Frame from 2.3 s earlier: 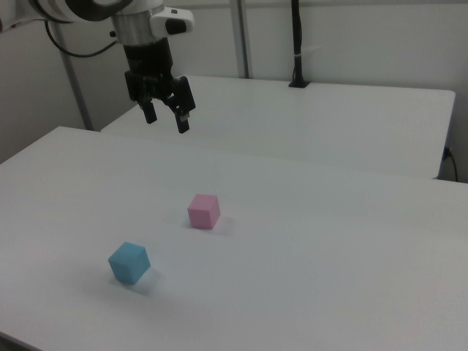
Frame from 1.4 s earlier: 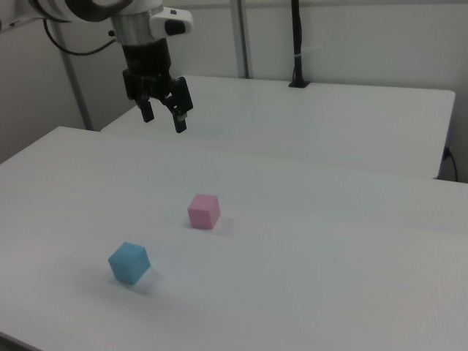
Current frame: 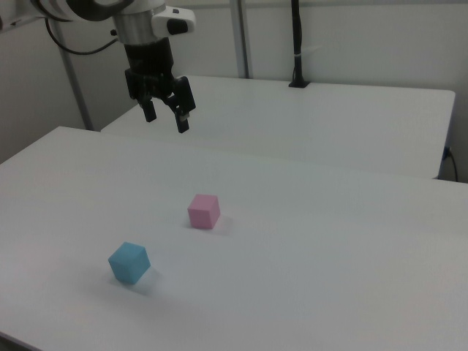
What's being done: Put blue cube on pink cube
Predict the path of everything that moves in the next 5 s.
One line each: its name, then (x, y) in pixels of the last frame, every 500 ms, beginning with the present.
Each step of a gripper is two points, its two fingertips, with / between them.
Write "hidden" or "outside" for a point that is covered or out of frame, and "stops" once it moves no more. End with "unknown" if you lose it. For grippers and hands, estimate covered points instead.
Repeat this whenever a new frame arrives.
gripper: (182, 130)/(152, 121) (182, 130)/(152, 121) (182, 130)/(152, 121) (181, 128)/(151, 119) (174, 130)/(139, 122) (170, 132)/(135, 121) (179, 129)/(145, 119) (185, 151)/(152, 139) (170, 195)/(138, 184) (154, 213)/(121, 203) (139, 222)/(106, 214)

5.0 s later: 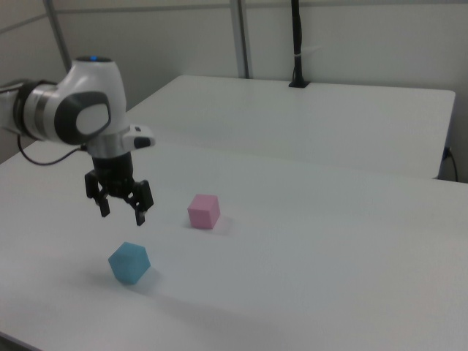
blue cube: (129, 263) (129, 263) (129, 263) (131, 258) (143, 231) (164, 196) (183, 176) (191, 183) (198, 188) stops
gripper: (139, 223)/(106, 215) (141, 244)/(111, 237) (148, 252)/(117, 246) (138, 257)/(116, 254) (140, 245)/(123, 243) (172, 180)/(154, 178) (195, 169)/(178, 167) (205, 181)/(188, 180) (205, 183)/(189, 181) (211, 181)/(183, 178) (213, 170)/(185, 167)

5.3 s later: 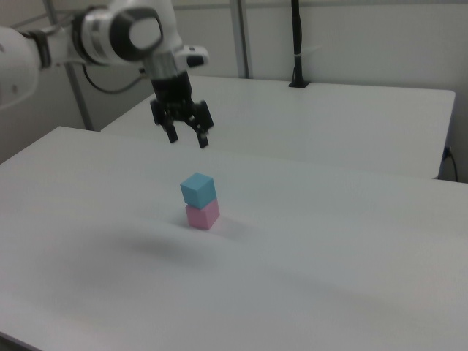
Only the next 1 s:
gripper: (202, 147)/(174, 142) (162, 111)/(132, 105) (167, 113)/(136, 108)

